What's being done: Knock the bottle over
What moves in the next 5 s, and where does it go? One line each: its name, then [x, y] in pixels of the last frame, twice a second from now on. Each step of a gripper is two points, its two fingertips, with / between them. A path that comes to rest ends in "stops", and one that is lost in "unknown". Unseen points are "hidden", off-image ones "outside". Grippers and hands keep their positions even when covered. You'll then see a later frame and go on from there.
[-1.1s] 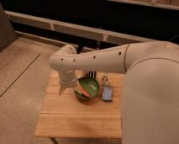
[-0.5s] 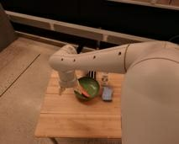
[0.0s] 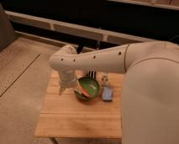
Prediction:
clear plastic bottle: [105, 76] [105, 76] [105, 76] [105, 76] [105, 76] [105, 76] [105, 76] [105, 76] [106, 76] [111, 76] [115, 76]
robot's right gripper: [63, 94]/[80, 93] [63, 94]/[80, 93] [63, 94]/[80, 93] [66, 87]/[83, 85] [79, 77]/[95, 77] [81, 79]/[97, 79] [89, 77]/[104, 79] [84, 76]/[97, 77] [87, 77]/[100, 78] [92, 77]/[106, 76] [102, 78]/[117, 77]

